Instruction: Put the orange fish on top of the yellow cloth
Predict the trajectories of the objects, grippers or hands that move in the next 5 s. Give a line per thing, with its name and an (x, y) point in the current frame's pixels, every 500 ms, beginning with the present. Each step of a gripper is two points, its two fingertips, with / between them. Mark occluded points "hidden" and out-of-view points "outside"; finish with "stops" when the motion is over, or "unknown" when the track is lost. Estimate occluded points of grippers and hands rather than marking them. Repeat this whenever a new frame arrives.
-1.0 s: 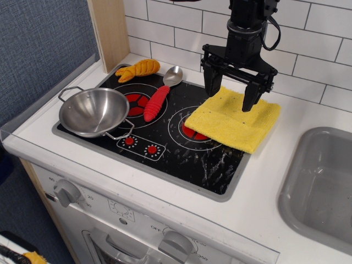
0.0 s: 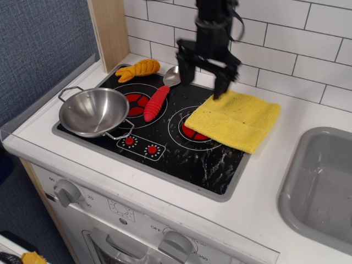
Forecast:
orange toy fish: (138, 70) (138, 70) (138, 70) (135, 70) (131, 70) (126, 71) (161, 72) (205, 74) (238, 96) (239, 116) (239, 120)
black robot gripper: (186, 85)/(217, 99) (136, 55)/(164, 66) (124, 54)/(150, 65) (124, 60)/(147, 70) (123, 65)/(144, 74) (122, 70)/(140, 77) (156, 72)/(175, 80) (198, 74)/(219, 82) (229, 94)/(254, 103) (225, 110)/(256, 119) (212, 93)/(254, 101)

